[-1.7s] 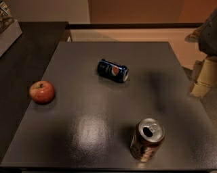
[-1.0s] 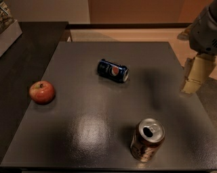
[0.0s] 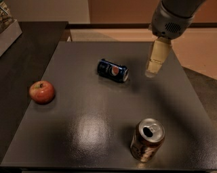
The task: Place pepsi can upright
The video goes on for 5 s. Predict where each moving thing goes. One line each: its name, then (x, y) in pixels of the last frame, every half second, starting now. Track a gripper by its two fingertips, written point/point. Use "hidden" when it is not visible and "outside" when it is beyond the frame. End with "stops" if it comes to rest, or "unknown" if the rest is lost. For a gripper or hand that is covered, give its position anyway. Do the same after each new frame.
blue pepsi can: (113, 71) (113, 71) (113, 71) (113, 71) (113, 71) (113, 71) (113, 71) (113, 71) (114, 68) (115, 62) (118, 52)
robot gripper: (150, 75)/(150, 28) (131, 78)/(134, 38) (117, 78)/(123, 45) (109, 80)/(118, 48) (107, 81)/(117, 51) (107, 83)/(119, 55) (107, 84)/(120, 57) (111, 83)/(120, 62) (114, 79)/(119, 63) (116, 73)/(121, 57) (122, 64)/(123, 46)

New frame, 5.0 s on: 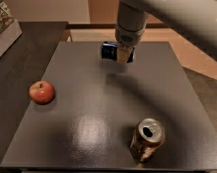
blue pepsi can: (118, 52) (121, 45) (121, 42) (118, 41) (118, 41) (117, 38) (116, 34) (117, 32) (122, 35) (127, 38) (125, 40)
robot gripper: (122, 64)/(123, 46) (127, 56)/(126, 37) (128, 52)/(124, 32) (127, 51)/(121, 29) (127, 51)/(120, 28) (127, 47)/(119, 24) (126, 42)/(117, 20) (126, 40)/(118, 18) (132, 42)/(122, 22) (137, 43)/(127, 26) (135, 43)/(124, 27)

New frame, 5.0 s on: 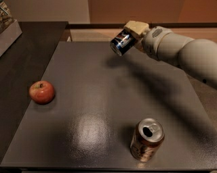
blue pepsi can: (125, 40) (125, 39) (124, 38) (123, 36) (122, 39) (122, 42) (121, 47) (121, 52) (121, 56) (120, 60) (120, 61)
robot gripper: (135, 43)/(124, 27) (135, 42)/(123, 27) (133, 38)/(121, 26) (131, 35)/(119, 26) (130, 36)/(116, 29) (129, 37)/(114, 34) (129, 42)/(113, 42) (130, 46)/(112, 49) (130, 48)/(112, 54) (130, 50)/(111, 58) (130, 52)/(111, 59)

